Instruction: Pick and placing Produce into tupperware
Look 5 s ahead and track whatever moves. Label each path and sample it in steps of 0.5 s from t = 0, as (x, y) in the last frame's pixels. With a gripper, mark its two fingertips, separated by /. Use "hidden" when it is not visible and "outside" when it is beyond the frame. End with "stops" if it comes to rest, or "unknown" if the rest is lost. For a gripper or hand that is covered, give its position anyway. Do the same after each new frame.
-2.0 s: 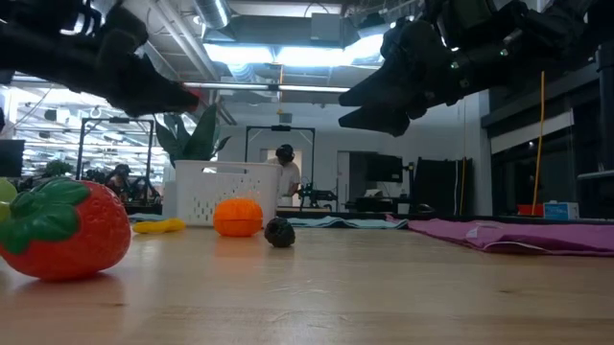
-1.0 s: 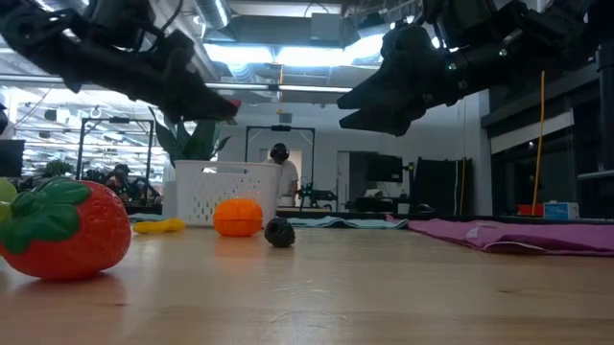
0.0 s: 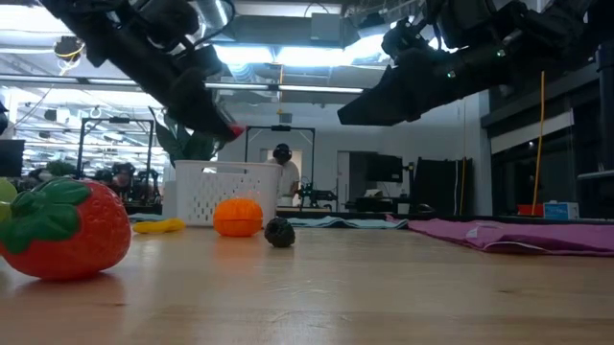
small red toy fruit: (233, 132) (228, 151) (224, 171) (224, 174) hidden hidden hidden hidden hidden hidden hidden
robot's left gripper: (231, 140)/(233, 139) (225, 159)/(225, 159) (221, 178)/(220, 178) (221, 178)/(220, 178) (223, 177)/(221, 178) (228, 147)/(226, 147) (193, 103)/(187, 96) (152, 97)/(126, 82) (111, 75)/(65, 47) stops
robot's right gripper: (338, 115)/(339, 121) (337, 112)/(340, 125) (337, 113)/(341, 125) (338, 114)/(341, 126) (338, 114)/(341, 126) (337, 113)/(341, 126) (342, 101)/(337, 115) (354, 86)/(341, 102) (351, 70)/(342, 88) (309, 155)/(305, 159) (300, 245)/(299, 235)

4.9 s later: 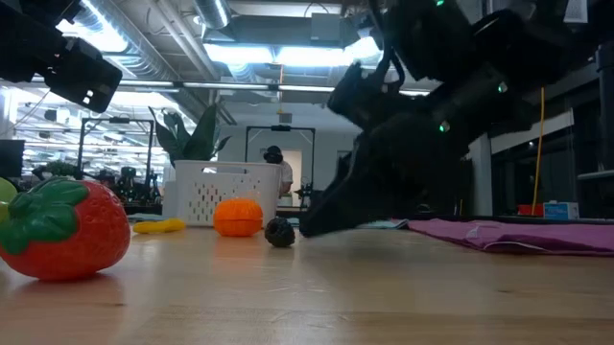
toy blackberry: (279, 232) (279, 232) (279, 232) (279, 233) (280, 224) (285, 173) hidden hidden hidden hidden hidden
robot's left gripper: (107, 74)/(62, 47) (107, 74)/(65, 48) (107, 74)/(65, 49) (107, 74)/(65, 49) (107, 74)/(65, 49) (115, 75)/(76, 52) (169, 71)/(157, 48) (184, 84)/(179, 61) (187, 92)/(183, 72) (188, 88)/(181, 76) (188, 88)/(181, 77)
robot's right gripper: (302, 233)/(301, 224) (268, 266)/(272, 252) (275, 281)/(277, 263) (277, 280)/(278, 265) (278, 276)/(279, 268) (270, 214)/(272, 211) (262, 110)/(265, 112) (261, 109)/(263, 109) (258, 105)/(261, 106) (258, 104)/(264, 107) (252, 112)/(258, 116)

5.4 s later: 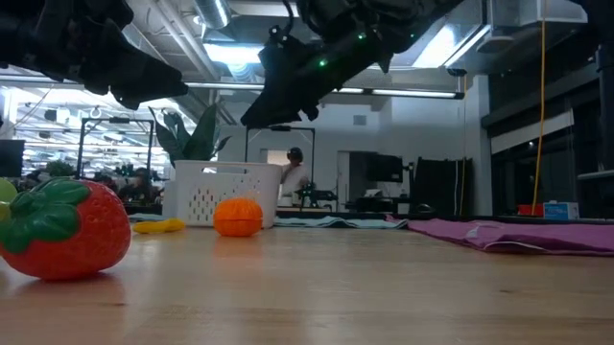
robot's left gripper: (188, 89)/(181, 78) (188, 89)/(181, 78) (188, 90)/(181, 79) (188, 90)/(181, 79) (188, 91)/(181, 81) (188, 90)/(181, 80) (182, 116)/(175, 111) (165, 179)/(169, 177) (157, 231)/(166, 234) (155, 236)/(164, 239) (154, 237)/(154, 237)
robot's right gripper: (244, 122)/(250, 125) (247, 125)/(253, 129) (242, 153)/(247, 156) (242, 156)/(250, 159) (241, 142)/(251, 147) (276, 106)/(282, 112) (309, 114)/(313, 122) stops

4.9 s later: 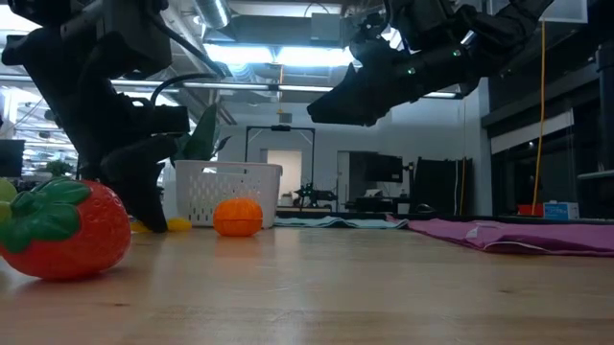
yellow toy corn: (160, 225) (144, 192) (167, 120) (176, 90) (186, 86) (205, 104) (222, 122) (230, 140) (235, 151) hidden hidden
robot's left gripper: (154, 237)/(155, 237) (148, 194)/(148, 194) (172, 113)/(172, 113) (177, 69)/(177, 69) (196, 95)/(196, 95) (207, 110)/(207, 110) (230, 129)/(230, 129) (234, 150)/(234, 150) (234, 157)/(234, 157) (232, 189)/(232, 189) (240, 187)/(242, 187)
robot's right gripper: (308, 111)/(312, 119) (308, 111)/(312, 119) (310, 115)/(313, 122) (307, 108)/(310, 116) (307, 107)/(310, 114) (304, 98)/(308, 108) (317, 79)/(321, 88) (352, 94)/(354, 103) stops

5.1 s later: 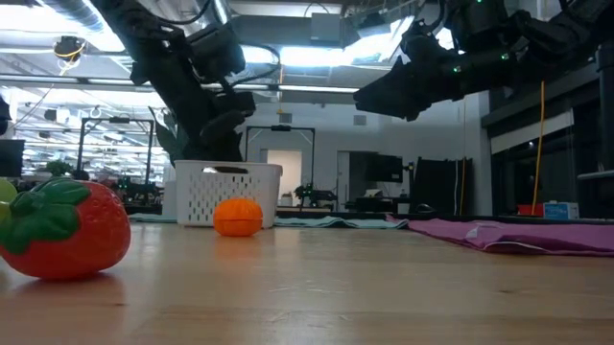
robot's left gripper: (245, 183)/(248, 183) (240, 129)/(242, 125) (227, 118)/(228, 113) (222, 125)/(224, 117) (222, 125)/(222, 116) (227, 120)/(229, 109) (223, 124)/(225, 113) (216, 108)/(208, 96) (144, 70)/(113, 27) (63, 72)/(13, 3) outside
robot's right gripper: (353, 97)/(355, 107) (353, 97)/(355, 106) (353, 96)/(355, 105) (353, 96)/(355, 105) (353, 96)/(355, 105) (353, 98)/(356, 109) (354, 99)/(356, 109) (354, 99)/(356, 109) (354, 96)/(355, 108) (357, 90)/(355, 103) (362, 79)/(358, 96)

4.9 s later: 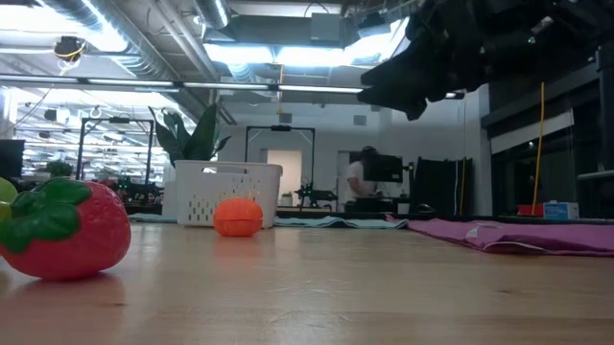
green toy grapes: (2, 209) (2, 209) (2, 209) (2, 209) (2, 209) (2, 209) (3, 207) (3, 196) (11, 133) (30, 26) (44, 1)
robot's left gripper: outside outside outside outside outside outside outside outside outside (30, 63)/(23, 38) outside

